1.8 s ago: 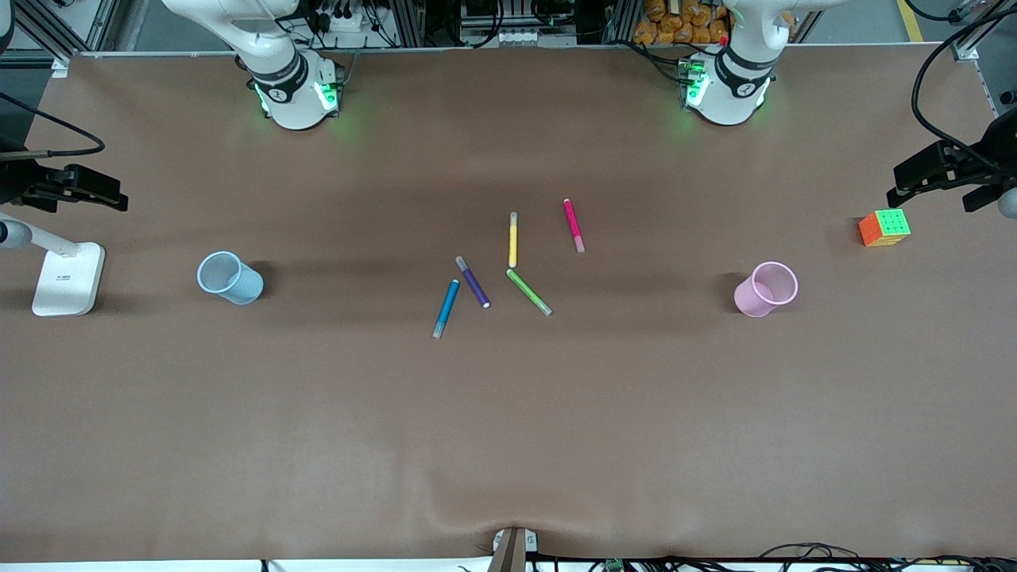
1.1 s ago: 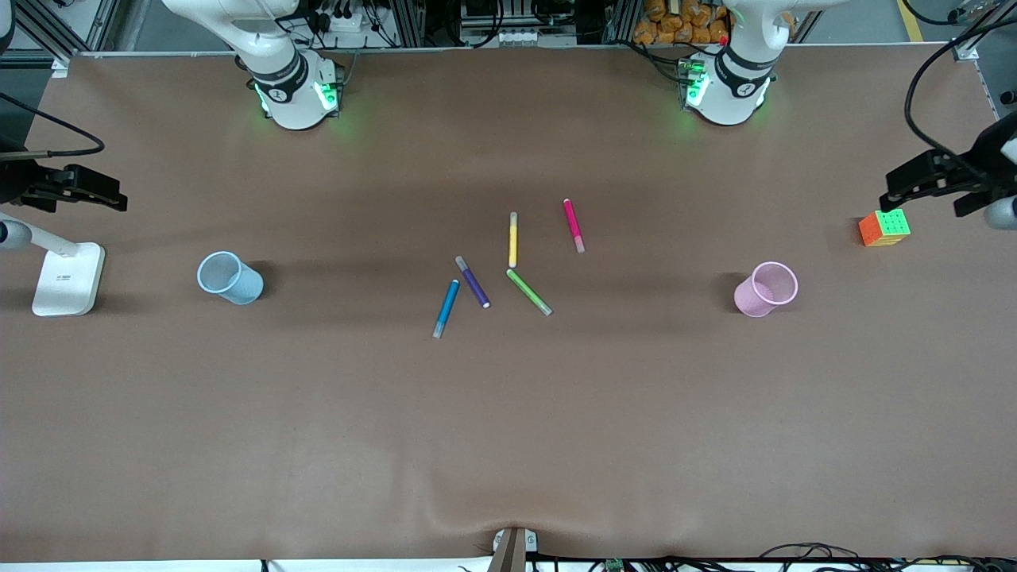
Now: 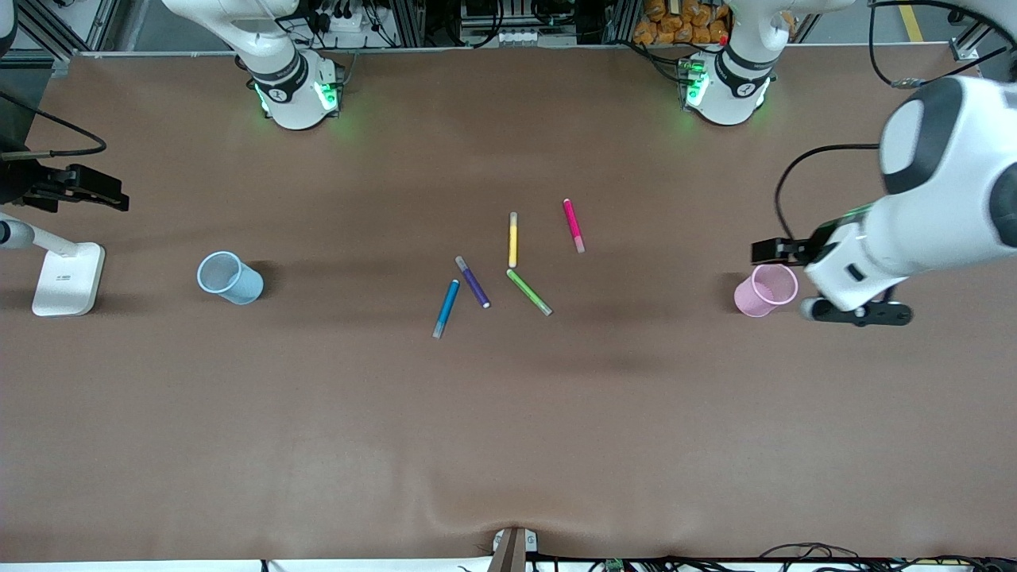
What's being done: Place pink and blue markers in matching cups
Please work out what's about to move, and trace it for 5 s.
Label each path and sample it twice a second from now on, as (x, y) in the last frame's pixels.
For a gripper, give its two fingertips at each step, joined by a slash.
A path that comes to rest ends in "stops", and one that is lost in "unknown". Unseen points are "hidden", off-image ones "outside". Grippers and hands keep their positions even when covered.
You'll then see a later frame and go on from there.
robot's left gripper: (759, 262)/(814, 264) (705, 266)/(757, 264) (656, 260)/(702, 257) (604, 246)/(647, 239) (584, 250)/(624, 241) (573, 248)/(611, 238) (572, 247)/(601, 239) (570, 245)/(592, 239) (574, 244)/(586, 241) (577, 245)/(584, 243) (599, 254)/(607, 252)
robot's right gripper: (60, 206)/(126, 204) (63, 207)/(129, 205) (104, 229)/(163, 224) (145, 256)/(200, 251) (213, 283)/(265, 276) (295, 310)/(343, 312) (364, 316)/(410, 322) (383, 320)/(427, 326) (399, 323)/(442, 328) (414, 322)/(456, 325) (416, 325)/(457, 327)

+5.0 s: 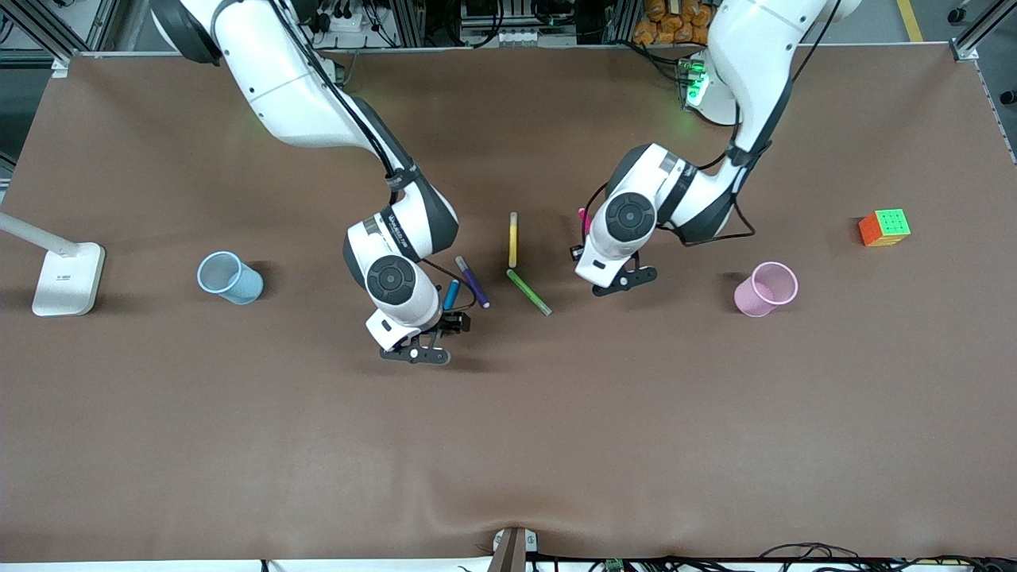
pink marker: (586, 235) (627, 252) hidden hidden (791, 299) (789, 295) (782, 294) (774, 294) (765, 294) stops
blue marker: (447, 308) (447, 308) (438, 313) (430, 318) (383, 306) (302, 297) hidden hidden hidden hidden hidden
robot's left gripper: (597, 254)/(604, 252) (637, 270)/(645, 268) (711, 296)/(720, 295) (765, 313)/(775, 313) (791, 320)/(801, 322) (789, 310)/(799, 311) (781, 303)/(791, 304) (772, 305)/(812, 309) (795, 318)/(853, 320) (821, 302)/(886, 299) (816, 300)/(881, 298)
robot's right gripper: (416, 324)/(457, 327) (421, 322)/(458, 325) (436, 325)/(444, 325) (429, 337)/(437, 337) (385, 332)/(394, 330) (311, 324)/(319, 320) (248, 314)/(253, 307) (233, 294)/(234, 285) (238, 273)/(236, 264) (239, 260)/(236, 252) (238, 263)/(235, 255)

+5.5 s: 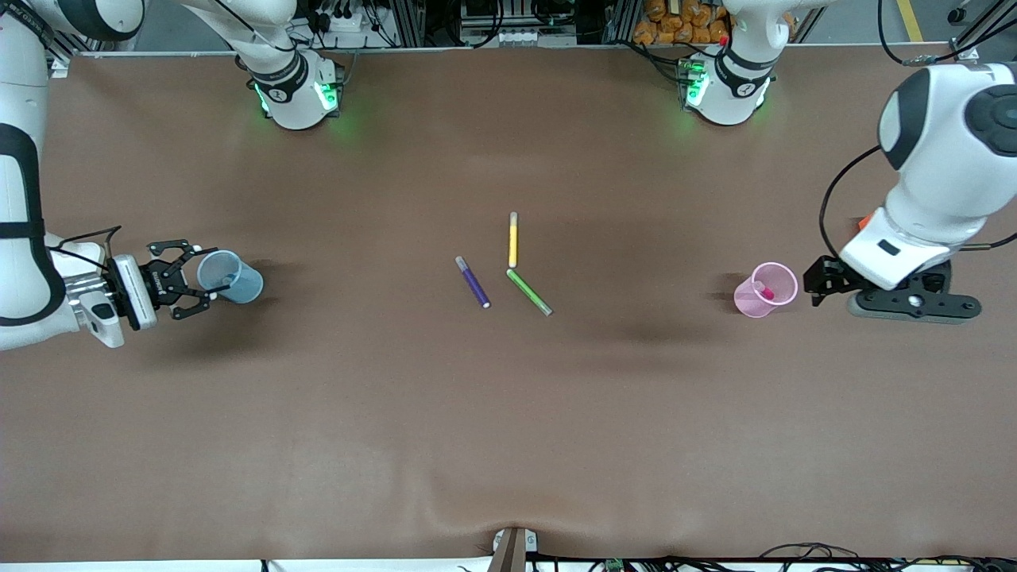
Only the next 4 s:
robot's left gripper: (821, 303)/(886, 307) (863, 258)/(929, 262) (905, 214)/(975, 217) (914, 181)/(986, 185) (914, 183)/(986, 187) (913, 186)/(984, 183) stops
robot's right gripper: (228, 283)/(217, 250) (217, 304)/(209, 257) (162, 305)/(175, 256) (117, 277)/(156, 239) (90, 249)/(141, 229) (80, 213)/(137, 208) (52, 189)/(113, 189) (43, 187)/(106, 194) (39, 181)/(102, 192)

